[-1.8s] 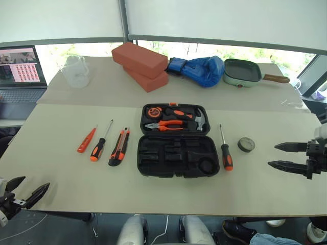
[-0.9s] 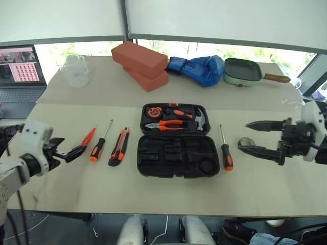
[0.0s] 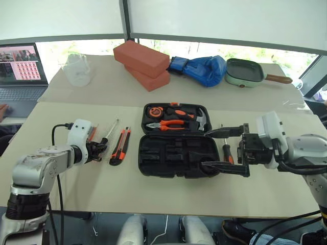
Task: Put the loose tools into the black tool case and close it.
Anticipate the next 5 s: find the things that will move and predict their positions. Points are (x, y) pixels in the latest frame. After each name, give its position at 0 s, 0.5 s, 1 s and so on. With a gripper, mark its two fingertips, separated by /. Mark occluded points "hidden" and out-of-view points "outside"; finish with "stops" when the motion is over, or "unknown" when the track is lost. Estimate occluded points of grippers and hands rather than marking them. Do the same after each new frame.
black and orange screwdriver: (105, 140) (122, 91) (164, 133) (173, 141) stops
black and orange screwdriver: (227, 149) (227, 149) (227, 149) (227, 149) (227, 149) (227, 149) (227, 149) (227, 149) (227, 149) (226, 148) (221, 129)
left gripper: (104, 144)/(107, 147) (117, 94)/(121, 100) (156, 132)/(155, 137) (165, 139)/(163, 144) (167, 138)/(165, 142) (170, 137)/(168, 140) (162, 129)/(161, 141) (152, 119)/(152, 141) (154, 131)/(154, 157) (152, 129)/(158, 156) (143, 129)/(150, 155)
right gripper: (204, 134)/(201, 163) (206, 137)/(202, 165) (212, 140)/(204, 166) (214, 139)/(204, 164) (214, 138)/(204, 163) (215, 137)/(203, 161) (244, 158)/(228, 175) (281, 184)/(259, 192) (256, 164)/(236, 170) (238, 157)/(224, 160) (232, 137)/(222, 142)

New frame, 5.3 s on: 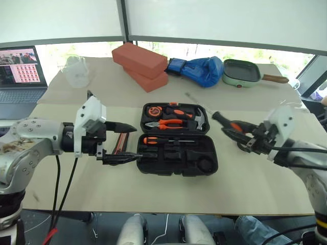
black and orange screwdriver: (217, 115) (184, 142) (184, 145) stops
left gripper: (137, 130)/(143, 156) (129, 138)/(134, 165) (130, 136)/(135, 163) (131, 134)/(136, 161) (131, 134)/(136, 160) (131, 134)/(136, 160) (130, 134)/(136, 159) (97, 138)/(111, 154) (66, 140)/(84, 151) (73, 134)/(89, 139) (86, 132)/(96, 137)
right gripper: (230, 121)/(222, 129) (196, 138)/(196, 148) (194, 139)/(195, 150) (192, 135)/(196, 156) (182, 142)/(182, 144) (181, 141)/(181, 144) (180, 141)/(180, 143) (187, 131)/(186, 145) (188, 131)/(187, 157) (186, 135)/(183, 165) (188, 139)/(182, 168)

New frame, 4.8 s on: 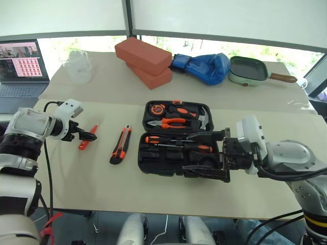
orange voltage tester pen: (87, 138) (88, 135) (108, 131) (143, 142) (165, 150) (164, 150) (165, 150) (166, 150) (165, 150) (164, 151) (162, 151)
left gripper: (84, 132)/(97, 138) (88, 131)/(95, 136) (108, 129)/(111, 133) (142, 140)/(142, 145) (164, 147)/(162, 152) (162, 141)/(161, 153) (161, 144)/(161, 149) (163, 145)/(163, 148) (166, 146)/(165, 149) (161, 145)/(161, 150) (149, 138)/(153, 148)
right gripper: (186, 138)/(182, 167) (189, 140)/(183, 169) (195, 145)/(188, 172) (203, 147)/(194, 172) (209, 147)/(198, 171) (209, 147)/(199, 171) (210, 147)/(199, 170) (210, 145)/(200, 168) (211, 145)/(201, 167) (209, 144)/(199, 166) (206, 141)/(197, 164)

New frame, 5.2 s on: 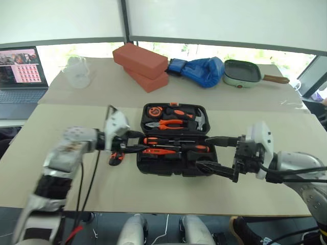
orange and black utility knife: (121, 146) (121, 146) (121, 146) (123, 145) (123, 134) (131, 129) (165, 154) (171, 163) stops
left gripper: (145, 135)/(149, 148) (94, 139)/(109, 153) (101, 130)/(118, 140) (124, 132)/(136, 142) (125, 124)/(134, 133) (135, 121)/(139, 129) (169, 148)/(167, 158) (175, 157)/(175, 167) (173, 141)/(172, 162) (170, 158)/(169, 161) (165, 161)/(164, 164)
right gripper: (204, 140)/(196, 163) (194, 140)/(189, 165) (187, 139)/(183, 167) (190, 142)/(182, 169) (193, 141)/(185, 167) (197, 142)/(188, 168) (203, 148)/(192, 173) (204, 149)/(193, 174) stops

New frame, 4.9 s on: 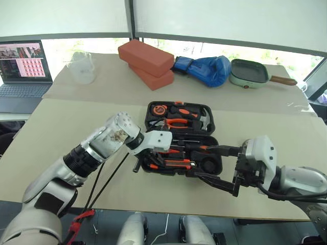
roll of black tape: (250, 146) (250, 146) (250, 146) (250, 146) (249, 146) (246, 144) (248, 147) (236, 152) (212, 162) (209, 164) (210, 164)
left gripper: (165, 163)/(164, 166) (167, 154)/(166, 157) (170, 159)/(169, 161) (165, 150)/(165, 155) (150, 126)/(153, 142) (151, 122)/(156, 150) (156, 120)/(160, 147) (154, 124)/(160, 151) (158, 129)/(160, 156) (151, 125)/(155, 152) (140, 145)/(141, 151)
right gripper: (206, 149)/(194, 173) (206, 150)/(195, 174) (206, 149)/(195, 173) (220, 153)/(207, 175) (277, 163)/(259, 175) (278, 148)/(263, 161) (243, 145)/(233, 155) (232, 150)/(229, 154) (208, 163)/(204, 168) (211, 153)/(207, 167) (218, 144)/(217, 148)

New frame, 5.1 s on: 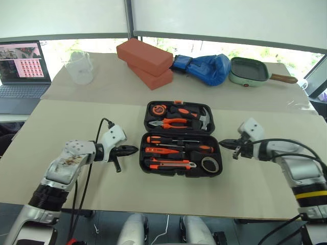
black tool case: (179, 140) (179, 157) (178, 170) (177, 170) (177, 170) (177, 170) (177, 170) (177, 170) (177, 170) (176, 160) (178, 129)
black and orange screwdriver: (171, 140) (170, 156) (168, 168) (168, 168) (168, 168) (168, 168) (168, 168) (168, 168) (167, 168) (167, 161) (168, 139)
black and orange screwdriver: (186, 147) (185, 165) (184, 178) (183, 178) (183, 178) (183, 178) (183, 178) (183, 178) (183, 178) (182, 170) (182, 146)
orange voltage tester pen: (165, 151) (162, 169) (159, 182) (158, 182) (158, 182) (158, 182) (158, 182) (158, 182) (158, 182) (158, 174) (161, 150)
orange and black utility knife: (170, 164) (167, 184) (165, 200) (164, 200) (164, 200) (164, 200) (164, 200) (164, 200) (164, 199) (164, 191) (167, 163)
roll of black tape: (210, 164) (211, 186) (211, 202) (210, 202) (210, 202) (210, 202) (210, 202) (210, 202) (210, 202) (208, 193) (207, 164)
left gripper: (138, 149)/(138, 151) (137, 161)/(136, 163) (128, 158)/(131, 163) (124, 133)/(132, 140) (141, 130)/(143, 133) (140, 128)/(142, 130) (145, 129)/(145, 132) (146, 131)/(148, 135) (147, 134)/(155, 140) (142, 125)/(143, 128) (142, 101)/(142, 105)
right gripper: (219, 142)/(219, 144) (219, 158)/(219, 161) (224, 157)/(221, 162) (226, 133)/(219, 140) (212, 130)/(212, 132) (207, 130)/(207, 132) (207, 132)/(207, 134) (213, 134)/(213, 136) (208, 137)/(209, 140) (212, 128)/(213, 131) (218, 104)/(219, 107)

